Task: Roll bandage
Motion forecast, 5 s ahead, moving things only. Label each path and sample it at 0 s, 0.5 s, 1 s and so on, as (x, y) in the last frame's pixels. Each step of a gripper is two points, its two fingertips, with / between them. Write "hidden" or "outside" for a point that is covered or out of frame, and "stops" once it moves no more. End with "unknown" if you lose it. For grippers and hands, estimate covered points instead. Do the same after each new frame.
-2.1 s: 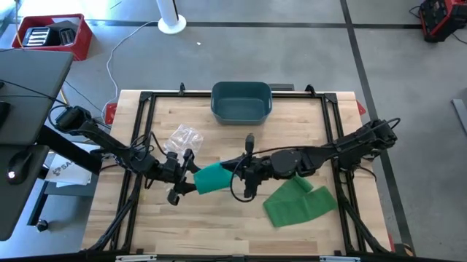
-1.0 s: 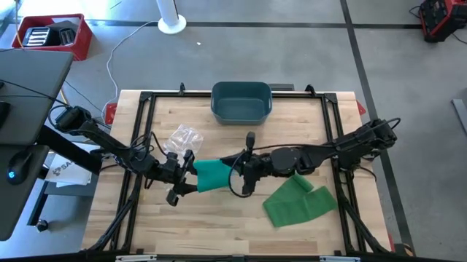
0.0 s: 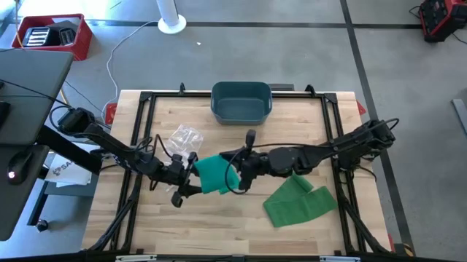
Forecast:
teal bandage: (217, 174) (218, 171) (218, 172) (220, 175) (218, 181) (215, 186) (214, 187) (214, 188) (213, 189) (215, 188) (221, 188)
robot's left gripper: (213, 179)/(209, 190) (212, 178)/(209, 190) (211, 174)/(209, 186) (211, 174)/(209, 186) (211, 175)/(208, 187) (206, 184)/(200, 197) (208, 181)/(203, 193) (208, 181)/(203, 193) (208, 180)/(203, 193) stops
robot's right gripper: (220, 153)/(220, 153) (224, 149)/(224, 149) (225, 157)/(225, 157) (229, 166)/(230, 163) (243, 170)/(244, 159) (234, 193)/(233, 183) (232, 197)/(231, 186) (231, 192)/(230, 183) (231, 193)/(230, 184) (226, 194)/(224, 185) (225, 182)/(225, 182)

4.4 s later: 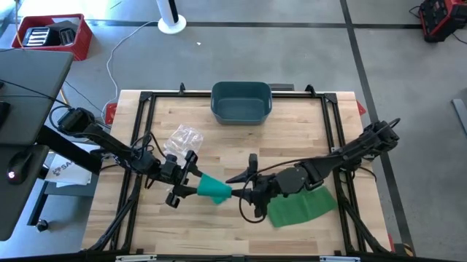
teal bandage: (214, 188) (220, 188) (225, 188) (230, 188) (233, 188) (236, 188) (237, 186) (235, 185) (230, 187) (227, 183) (229, 181)
robot's left gripper: (210, 179)/(205, 191) (211, 179)/(206, 191) (204, 172)/(201, 184) (206, 174)/(207, 186) (210, 181)/(211, 194) (222, 180)/(223, 191) (224, 172)/(226, 182) (223, 173)/(224, 183) (216, 171)/(216, 182) stops
robot's right gripper: (227, 192)/(226, 183) (224, 182)/(224, 180) (232, 182)/(232, 181) (238, 178)/(238, 178) (245, 185)/(245, 185) (244, 181)/(244, 181) (243, 175)/(243, 175) (245, 180)/(245, 174) (249, 185)/(249, 174) (234, 184)/(235, 175) (237, 171)/(237, 171)

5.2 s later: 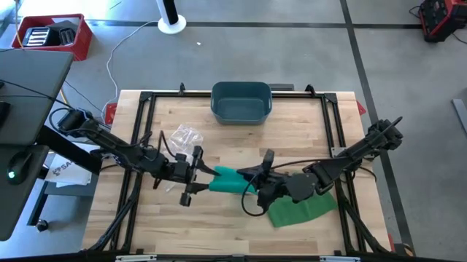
teal bandage: (231, 180) (234, 184) (234, 182) (233, 182) (234, 182) (234, 181) (231, 172) (233, 168) (237, 173) (241, 176) (238, 179)
robot's left gripper: (222, 175)/(220, 186) (223, 179)/(220, 190) (223, 178)/(220, 189) (227, 175)/(225, 185) (229, 176)/(227, 186) (229, 175)/(228, 184) (230, 171)/(228, 181) (230, 173)/(228, 182) (228, 175)/(227, 182) (226, 179)/(225, 181) (224, 179)/(224, 180)
robot's right gripper: (237, 171)/(237, 171) (240, 170)/(240, 170) (240, 171)/(240, 171) (236, 175)/(236, 175) (240, 173)/(240, 173) (242, 178)/(242, 178) (238, 163)/(238, 163) (242, 154)/(242, 154) (243, 162)/(245, 155) (251, 161)/(256, 149) (254, 164)/(258, 152)

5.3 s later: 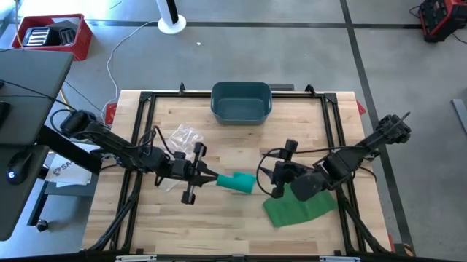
robot's left gripper: (222, 177)/(222, 177) (221, 175)/(221, 175) (220, 178)/(220, 178) (220, 178)/(220, 178) (220, 178)/(220, 178) (218, 171)/(217, 178) (215, 175)/(214, 183) (217, 175)/(217, 185) (225, 177)/(226, 187) (227, 170)/(229, 179) (223, 172)/(225, 182)
robot's right gripper: (260, 169)/(263, 157) (265, 194)/(266, 181) (250, 185)/(252, 173) (252, 191)/(253, 181) (244, 182)/(245, 173) (245, 176)/(245, 176) (247, 177)/(247, 177) (255, 182)/(255, 182) (253, 177)/(253, 177) (252, 171)/(252, 171) (252, 169)/(252, 169)

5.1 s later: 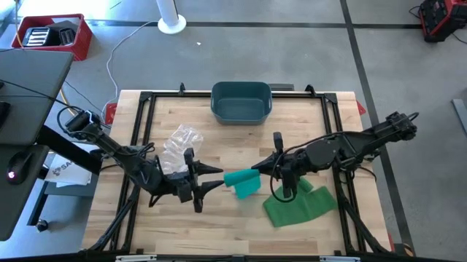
teal bandage: (244, 181) (244, 181) (244, 179) (243, 178) (244, 179) (246, 181) (246, 181) (245, 180) (242, 175) (235, 166) (230, 171)
robot's left gripper: (224, 170)/(226, 180) (230, 169)/(231, 179) (231, 166)/(231, 171) (230, 167)/(231, 171) (223, 155)/(225, 165) (227, 173)/(227, 181) (233, 172)/(234, 178) (234, 170)/(235, 173) (232, 166)/(232, 166) (214, 155)/(214, 156) (219, 160)/(219, 161)
robot's right gripper: (252, 169)/(252, 169) (252, 168)/(252, 168) (255, 169)/(255, 169) (255, 170)/(255, 170) (255, 170)/(255, 170) (255, 171)/(255, 171) (255, 171)/(255, 171) (255, 171)/(255, 171) (257, 162)/(257, 158) (261, 174)/(259, 162) (266, 194)/(264, 184)

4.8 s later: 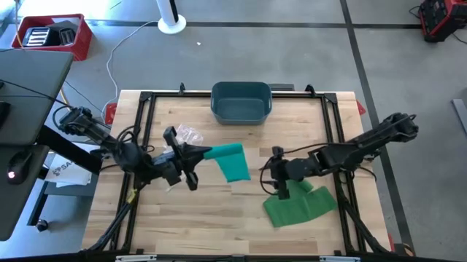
teal bandage: (230, 159) (232, 185) (236, 193) (231, 168) (221, 155) (221, 155) (226, 156) (235, 157) (242, 148) (249, 137) (250, 135)
robot's left gripper: (213, 149)/(213, 149) (216, 192)/(216, 192) (228, 169)/(228, 170) (206, 130)/(206, 130) (201, 126)/(201, 126) (201, 125)/(201, 126) (198, 120)/(198, 120) (202, 125)/(202, 125) (207, 142)/(207, 142) (214, 162)/(214, 162) (217, 186)/(217, 186)
robot's right gripper: (261, 183)/(259, 173) (271, 213)/(268, 201) (275, 218)/(270, 206) (259, 193)/(257, 183) (248, 196)/(244, 188) (246, 190)/(243, 186) (258, 200)/(258, 200) (264, 196)/(264, 196) (273, 154)/(273, 154) (280, 99)/(280, 99) (279, 71)/(279, 71)

